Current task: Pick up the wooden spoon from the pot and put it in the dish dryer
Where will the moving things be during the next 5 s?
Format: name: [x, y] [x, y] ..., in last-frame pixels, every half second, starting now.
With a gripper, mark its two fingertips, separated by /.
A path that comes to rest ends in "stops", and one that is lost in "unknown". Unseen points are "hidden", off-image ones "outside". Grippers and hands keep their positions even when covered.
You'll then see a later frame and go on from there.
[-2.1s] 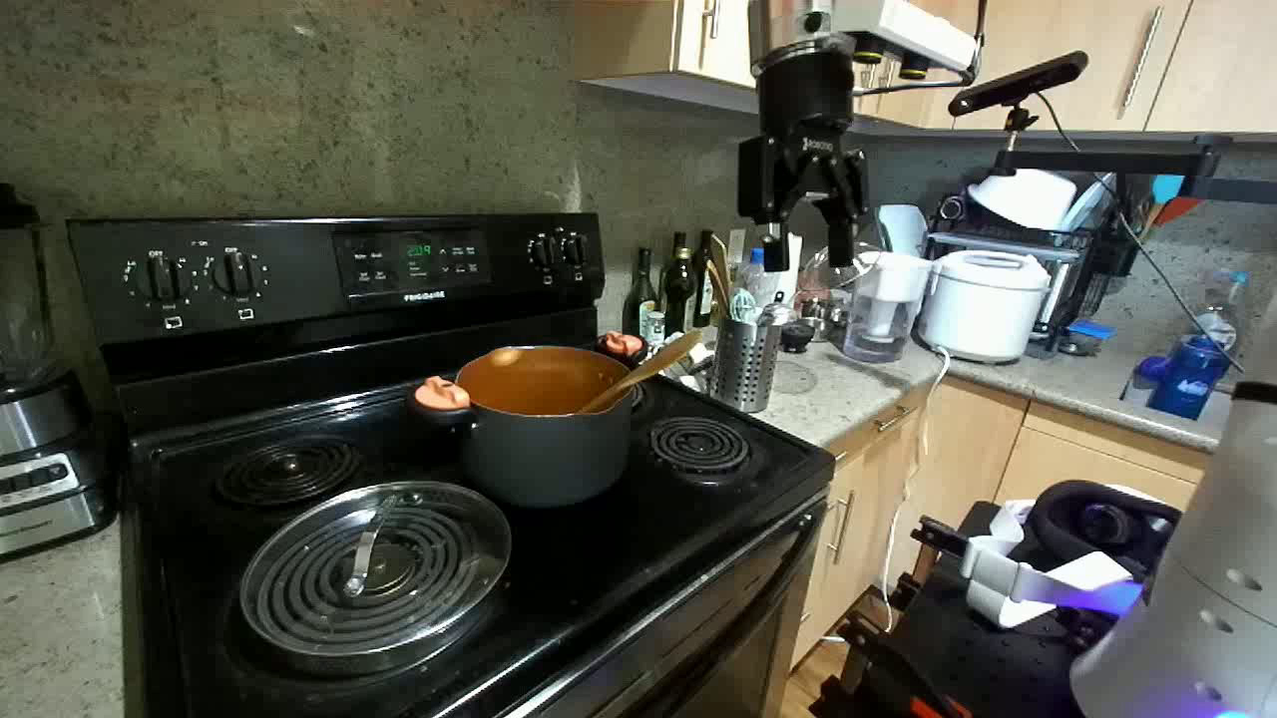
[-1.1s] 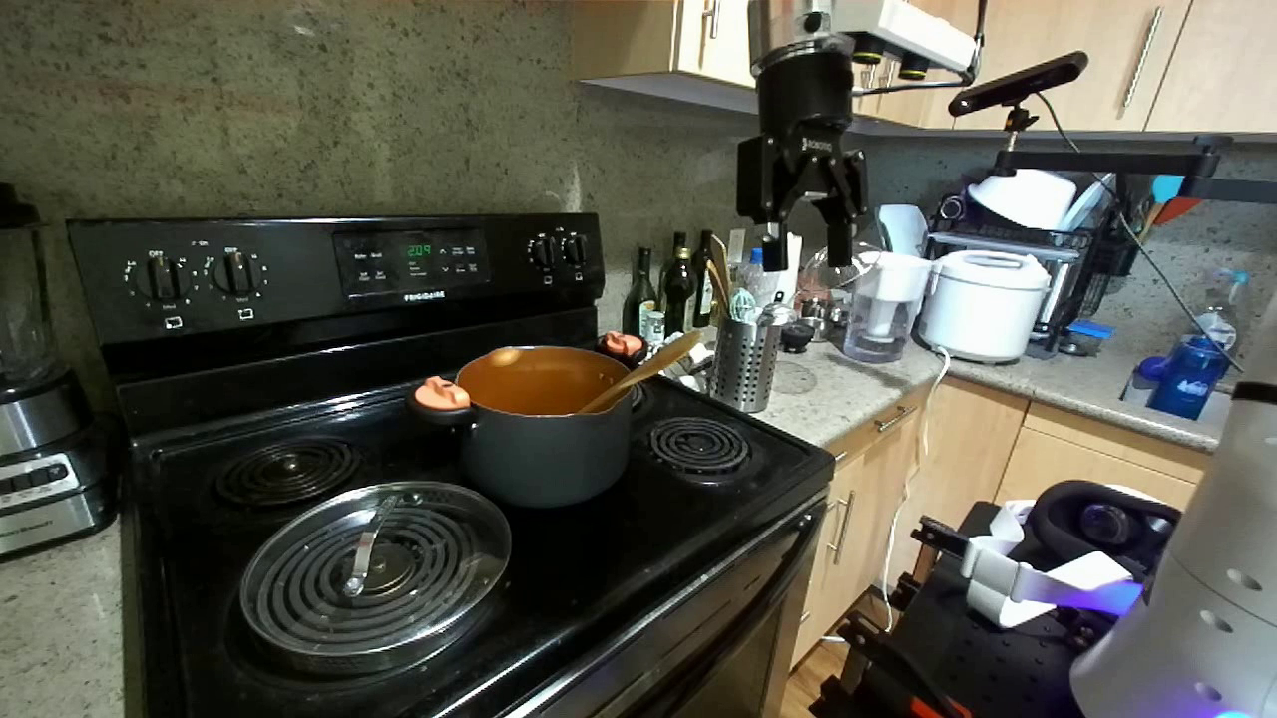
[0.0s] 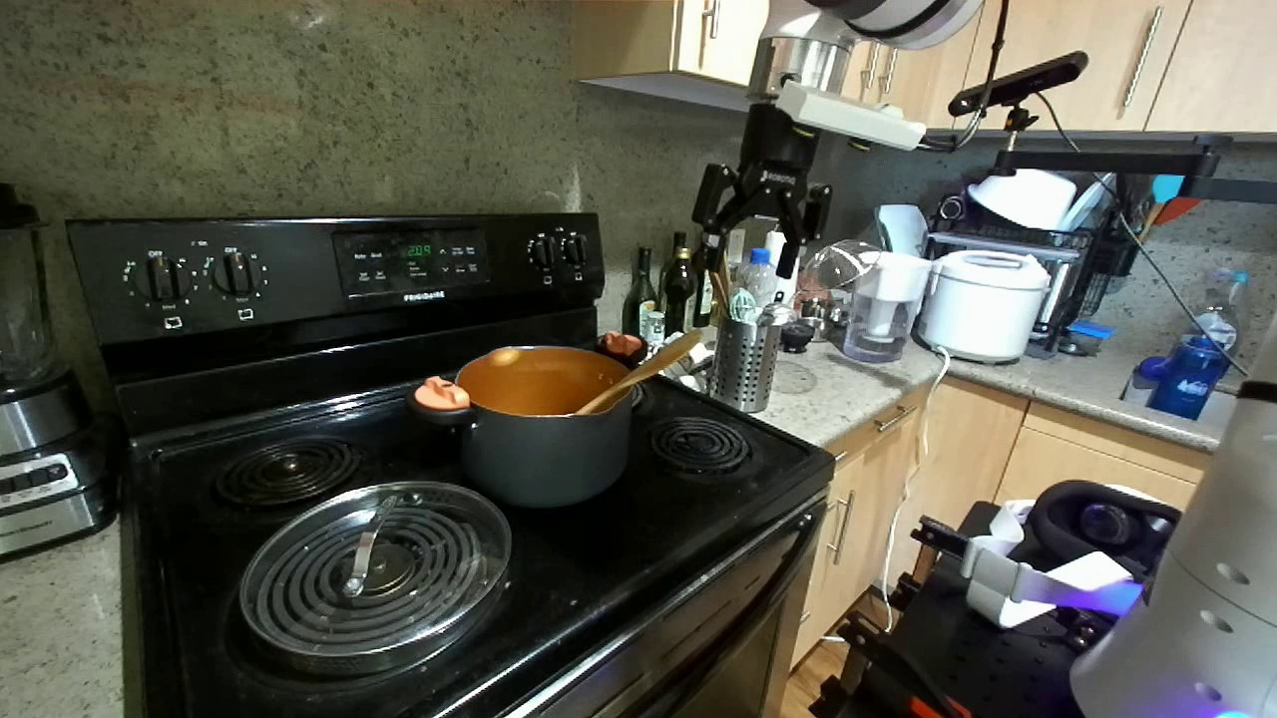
gripper: [777, 275]/[713, 269] [778, 279]/[714, 273] [773, 299]/[708, 294] [755, 324]/[693, 317] [744, 342]/[684, 333] [730, 345]/[671, 334] [713, 349]/[655, 334] [700, 348]/[642, 329] [717, 357]/[656, 339] [716, 338]/[656, 311] [721, 347]/[663, 321]

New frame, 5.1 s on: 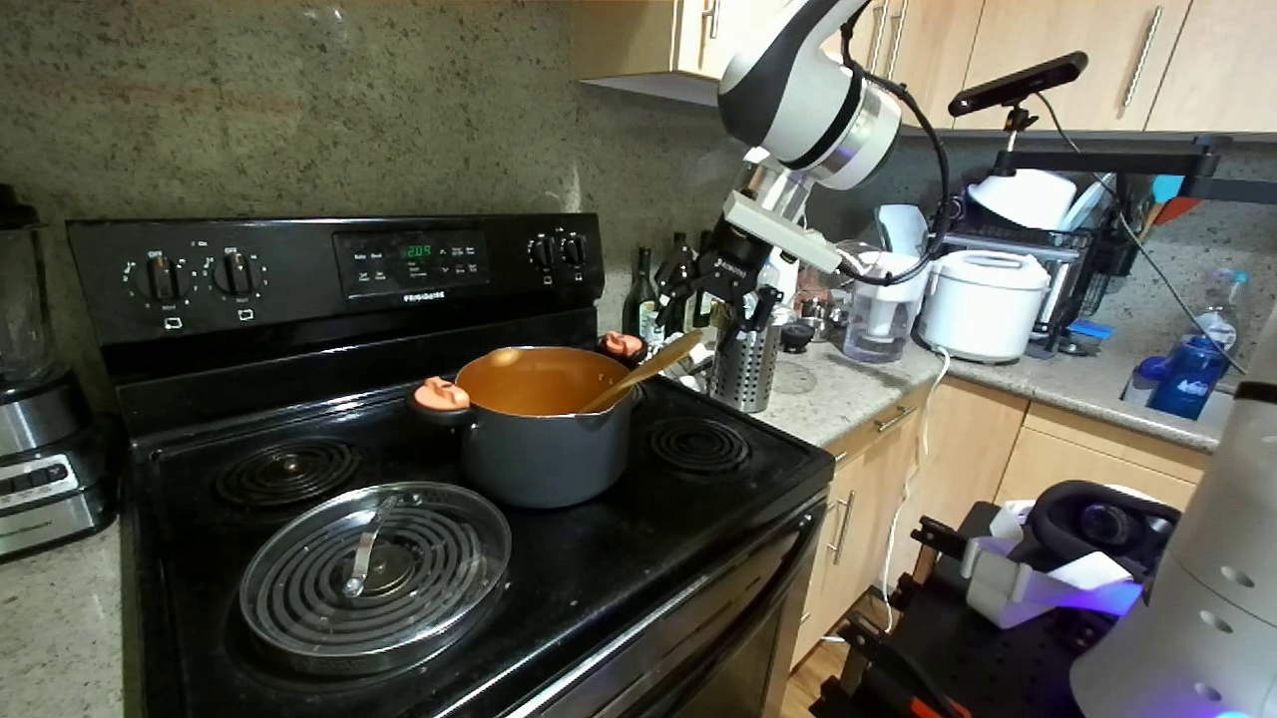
wooden spoon: [615, 391] [615, 391] [615, 391] [615, 391] [608, 391] [596, 387] [586, 380] [585, 376] [590, 370] [595, 395] [585, 403]
gripper: [720, 351]/[663, 325] [708, 364]/[650, 343] [698, 367]/[640, 346] [695, 363]/[638, 342] [684, 358]/[634, 337] [662, 364]/[644, 356] [642, 344]/[634, 340] [640, 333]/[632, 329] [639, 277]/[631, 272] [642, 256]/[635, 251] [643, 255]/[635, 249]

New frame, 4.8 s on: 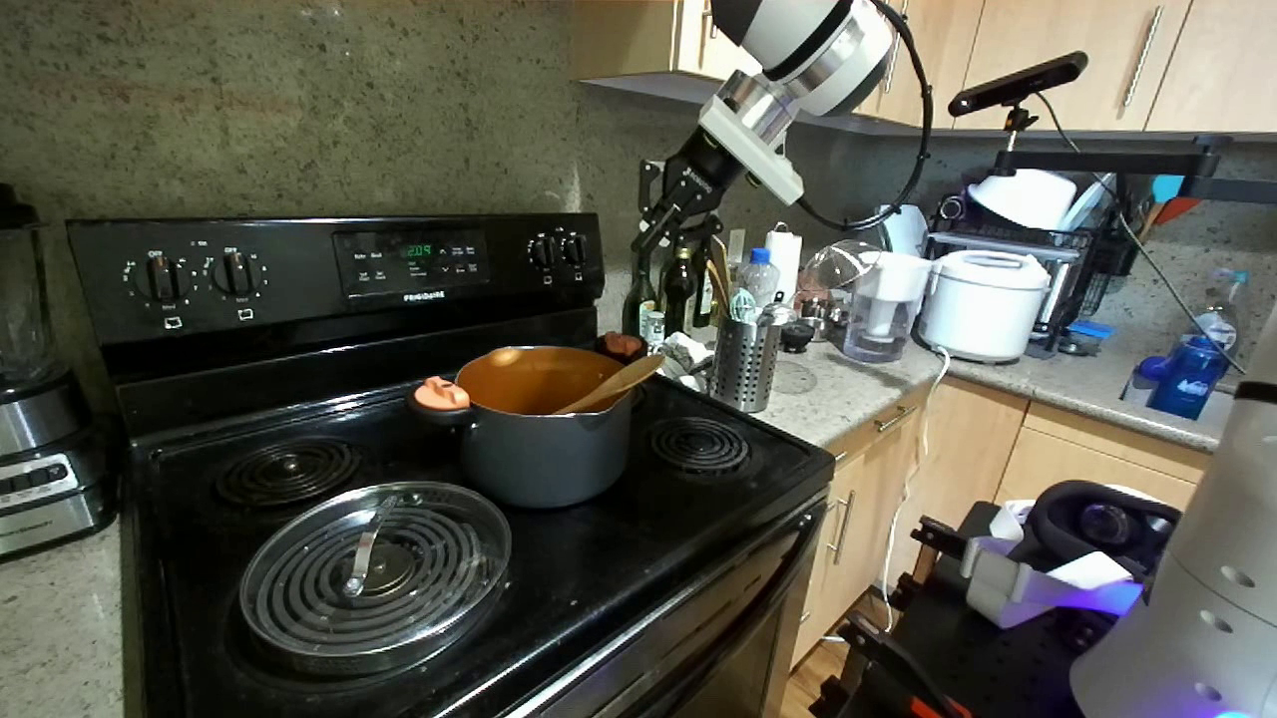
wooden spoon: [585, 403] [585, 403] [585, 403] [585, 403] [585, 403] [585, 403] [585, 403] [585, 401] [580, 392] [580, 375] [588, 339]
gripper: [643, 255]/[636, 250] [642, 253]/[636, 249] [662, 263]/[625, 237] [688, 288]/[632, 258] [711, 338]/[653, 320] [702, 367]/[645, 350] [673, 386]/[621, 373] [643, 382]/[622, 376] [633, 361]/[623, 357] [631, 347]/[623, 344] [633, 295]/[627, 292]

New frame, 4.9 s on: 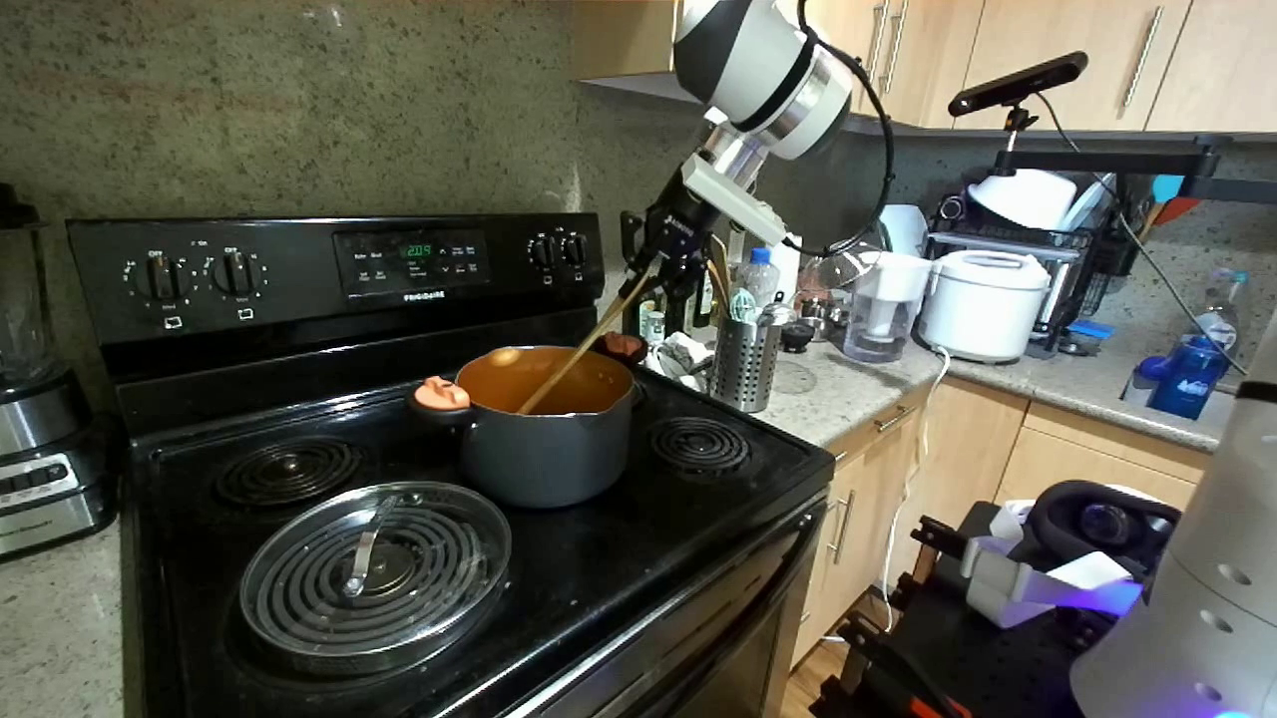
wooden spoon: [587, 343] [598, 311] [619, 275] [645, 238] [685, 216] [731, 193] [740, 189] [753, 173] [774, 155] [798, 158] [821, 162]
gripper: [632, 302]/[626, 298] [641, 272]/[635, 268] [662, 237]/[656, 234] [689, 195]/[683, 191] [732, 171]/[726, 167] [780, 148]/[774, 144] [791, 143]/[785, 139] [792, 139]/[786, 136] [829, 103]/[823, 99] [859, 107]/[852, 103] [874, 114]/[867, 111]

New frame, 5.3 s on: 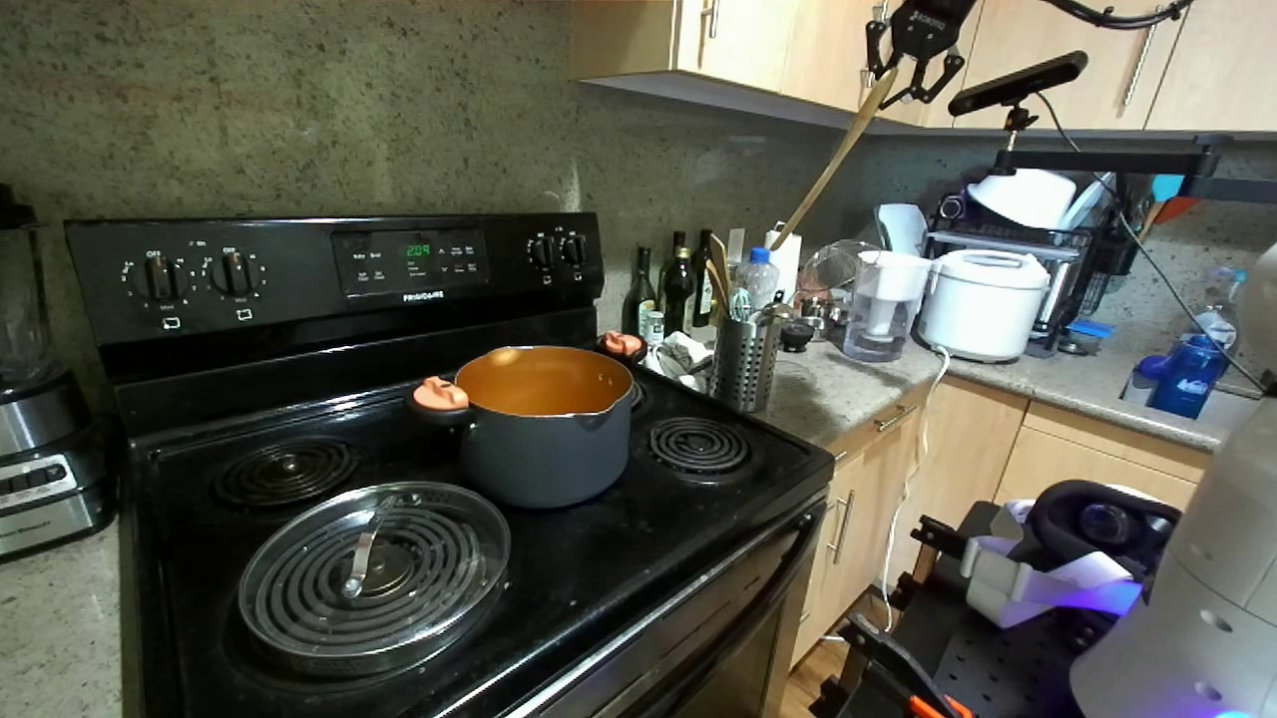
wooden spoon: [834, 164] [831, 181] [827, 205] [828, 210] [827, 206] [825, 204] [818, 207] [811, 211] [806, 216] [805, 228] [805, 240]
gripper: [877, 116]/[870, 113] [869, 137]/[862, 134] [862, 164]/[855, 162] [864, 171]/[858, 169] [861, 172]/[855, 170] [864, 150]/[858, 148] [855, 144]/[849, 142] [839, 157]/[833, 154] [837, 175]/[831, 173] [834, 198]/[828, 196] [832, 203]/[826, 201]

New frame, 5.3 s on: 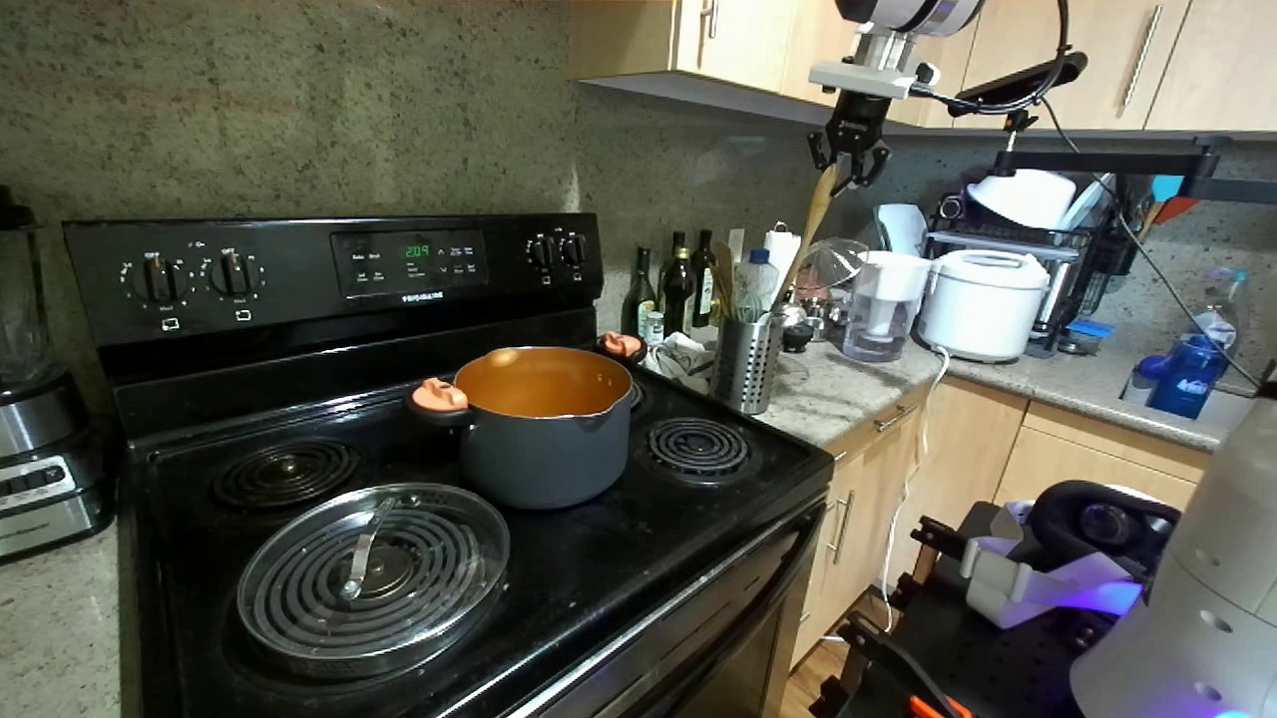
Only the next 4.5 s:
wooden spoon: [804, 247] [796, 256] [788, 257] [780, 260] [772, 267] [769, 276] [768, 280] [767, 289] [766, 299] [764, 309]
gripper: [832, 201]/[826, 200] [827, 207]/[821, 206] [815, 207]/[810, 205] [805, 211]/[799, 210] [795, 220]/[789, 219] [789, 232]/[784, 230] [788, 235]/[783, 234] [786, 242]/[781, 241] [785, 257]/[780, 256] [783, 260]/[781, 259]

